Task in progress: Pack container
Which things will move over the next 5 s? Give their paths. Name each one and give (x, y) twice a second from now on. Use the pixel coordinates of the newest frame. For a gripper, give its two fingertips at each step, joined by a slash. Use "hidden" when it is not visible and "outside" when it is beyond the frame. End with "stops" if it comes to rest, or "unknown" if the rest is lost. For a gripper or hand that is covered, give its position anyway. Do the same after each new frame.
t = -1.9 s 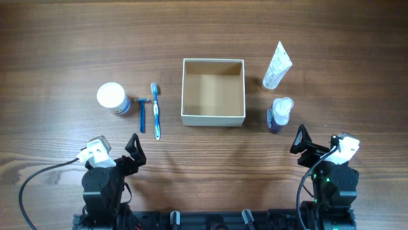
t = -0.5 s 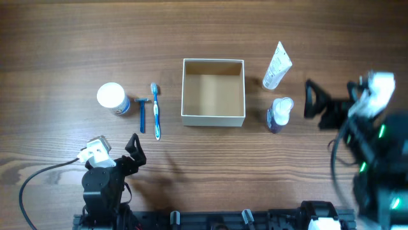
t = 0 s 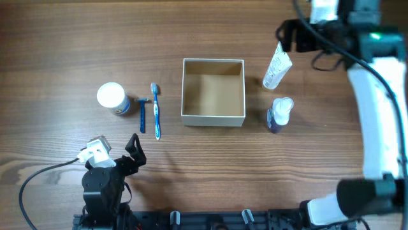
white tube: (277, 67) (277, 67) (270, 47) (242, 57) (227, 69) (230, 68) stops
purple bottle with white cap: (279, 115) (279, 115) (279, 115) (279, 115) (279, 115) (279, 115) (279, 115) (279, 115) (279, 115) (274, 113) (247, 104)
robot's right gripper: (274, 37)/(309, 31) (280, 62)/(287, 62) (289, 43)/(289, 43) (240, 57)/(241, 57) (233, 54)/(234, 54) (233, 51)/(266, 49) (279, 89)/(316, 95) (273, 109)/(294, 111) (273, 109)/(289, 111) (283, 103)/(297, 105) (234, 85)/(249, 81)

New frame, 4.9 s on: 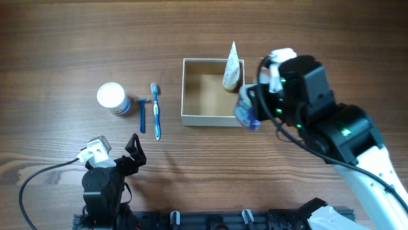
purple bottle with white cap: (252, 106) (224, 95) (235, 100) (229, 101) stops
robot's left gripper: (107, 145)/(135, 136) (107, 145)/(135, 136) (107, 145)/(135, 136) (107, 145)/(135, 136) (107, 145)/(135, 135) (85, 128)/(116, 115) (86, 80)/(119, 67) (97, 104)/(126, 94) (95, 101)/(122, 92) (85, 83)/(118, 71) (100, 107)/(124, 95)
robot's right gripper: (246, 90)/(261, 87) (219, 87)/(232, 83) (228, 92)/(242, 88) (229, 86)/(261, 80) (307, 63)/(340, 78) (297, 69)/(328, 83) stops

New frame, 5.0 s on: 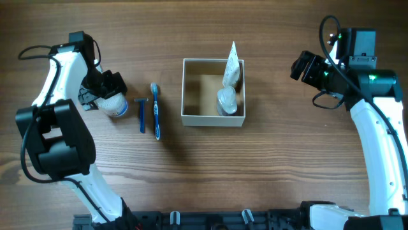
round white jar: (111, 101) (112, 96) (200, 72) (203, 77) stops
blue razor: (142, 114) (142, 114) (142, 114) (142, 114) (142, 114) (142, 114) (142, 114) (142, 114) hidden (194, 99) (201, 104)
robot's left gripper: (100, 107)/(124, 95) (103, 98)/(124, 89) (187, 70)/(211, 73) (191, 76)/(217, 80) (163, 70)/(196, 72) (124, 111)/(145, 105) (133, 116)/(147, 112) (141, 117)/(141, 117) (179, 79)/(179, 80) (196, 87)/(196, 88) (193, 91)/(204, 100)

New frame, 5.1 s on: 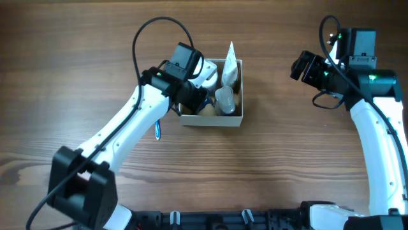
blue and white toothbrush: (156, 111) (156, 111) (156, 111) (166, 102) (176, 93) (187, 84) (188, 86) stops
robot's left gripper: (192, 90)/(204, 98) (142, 100)/(158, 95) (149, 109)/(160, 107) (152, 106)/(153, 105) (190, 59)/(191, 59) (187, 76)/(191, 76) (157, 57)/(176, 58) (195, 53)/(200, 54) (202, 58)/(203, 58) (200, 61)/(202, 62) (195, 60)/(197, 60)

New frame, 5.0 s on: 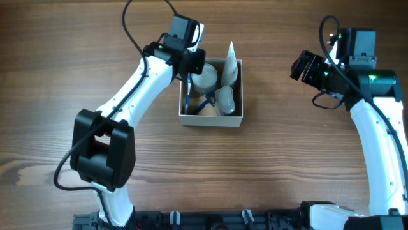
robot's left gripper: (195, 60)/(197, 60) (192, 67)/(201, 70) (84, 74)/(120, 62) (73, 76)/(108, 62) (73, 77)/(108, 62) (73, 77)/(109, 62) (73, 77)/(109, 62) (73, 77)/(109, 62) (60, 75)/(96, 58) (95, 137)/(125, 126) (103, 142)/(132, 134)
robot's right gripper: (294, 69)/(325, 83) (294, 69)/(325, 83) (294, 69)/(325, 83) (294, 69)/(325, 83) (314, 79)/(352, 89) (293, 142)/(326, 145) (287, 144)/(317, 148) stops

